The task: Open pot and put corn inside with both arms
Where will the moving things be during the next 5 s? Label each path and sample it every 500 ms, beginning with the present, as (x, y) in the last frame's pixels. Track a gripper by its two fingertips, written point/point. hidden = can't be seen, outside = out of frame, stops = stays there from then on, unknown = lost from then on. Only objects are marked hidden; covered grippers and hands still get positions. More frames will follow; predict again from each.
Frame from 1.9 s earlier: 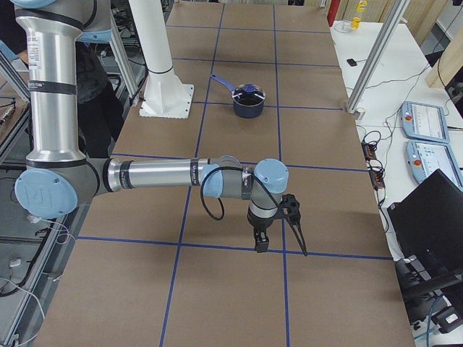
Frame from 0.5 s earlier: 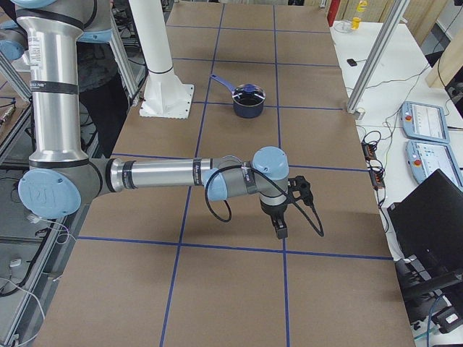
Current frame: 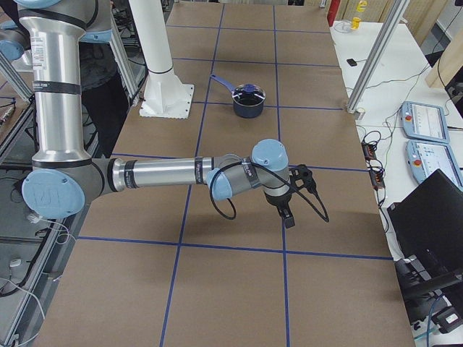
glass pot lid with blue knob: (249, 93) (249, 93) (249, 93) (249, 93) (249, 93) (249, 93) (249, 93) (249, 93) (251, 87) (252, 78) (253, 62)
robot's left gripper: outside outside/(268, 5) (271, 29)/(267, 35) (258, 55)/(256, 64) (251, 76)/(251, 86) (248, 84)/(247, 94) (247, 86)/(245, 96) (249, 87)/(248, 97) (249, 89)/(249, 96) (250, 80)/(249, 86) (257, 54)/(254, 60)

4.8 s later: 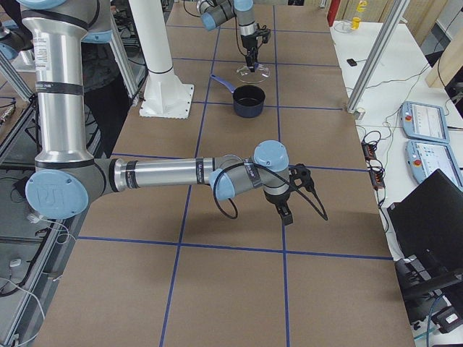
glass pot lid with blue knob: (253, 73) (254, 51) (254, 31) (252, 35) (251, 38) stops
robot's left gripper: (254, 68)/(251, 74) (261, 41)/(256, 46) (256, 29)/(250, 33) (252, 33)/(247, 37) (252, 37)/(246, 40) (252, 38)/(247, 41) (254, 36)/(246, 40) (263, 15)/(257, 20) outside/(257, 3) outside outside
robot's right gripper: (275, 199)/(286, 221) (275, 199)/(285, 221) (275, 199)/(285, 221) (275, 199)/(285, 221) (275, 199)/(286, 221) (275, 199)/(286, 221) (275, 198)/(286, 220) (277, 187)/(285, 208) (270, 165)/(275, 186) (250, 152)/(252, 170) (229, 150)/(233, 166)

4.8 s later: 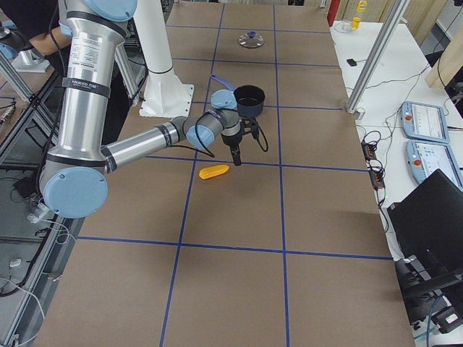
yellow corn cob: (214, 171) (214, 171) (214, 171) (217, 166) (221, 157) (227, 146) (237, 126) (247, 105) (255, 88) (250, 96) (247, 102)
robot's right gripper: (238, 149)/(241, 166) (224, 152)/(228, 167) (215, 163)/(219, 177) (213, 170)/(216, 180) (215, 160)/(217, 166) (231, 143)/(233, 149) (247, 117)/(249, 122) (257, 90)/(258, 96) (256, 88)/(256, 94) (256, 85)/(257, 97) (280, 91)/(282, 106)

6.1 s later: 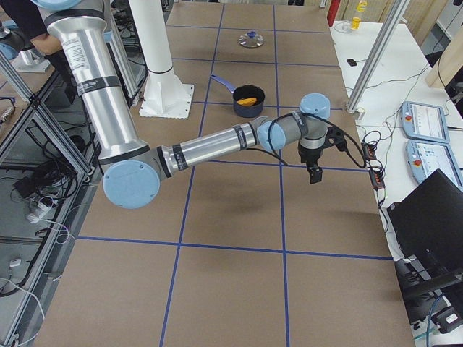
robot's right gripper: (303, 163)/(312, 182) (277, 213)/(286, 236) (250, 237)/(257, 263) (246, 241)/(252, 267) (249, 239)/(255, 265) (252, 237)/(259, 262) stops

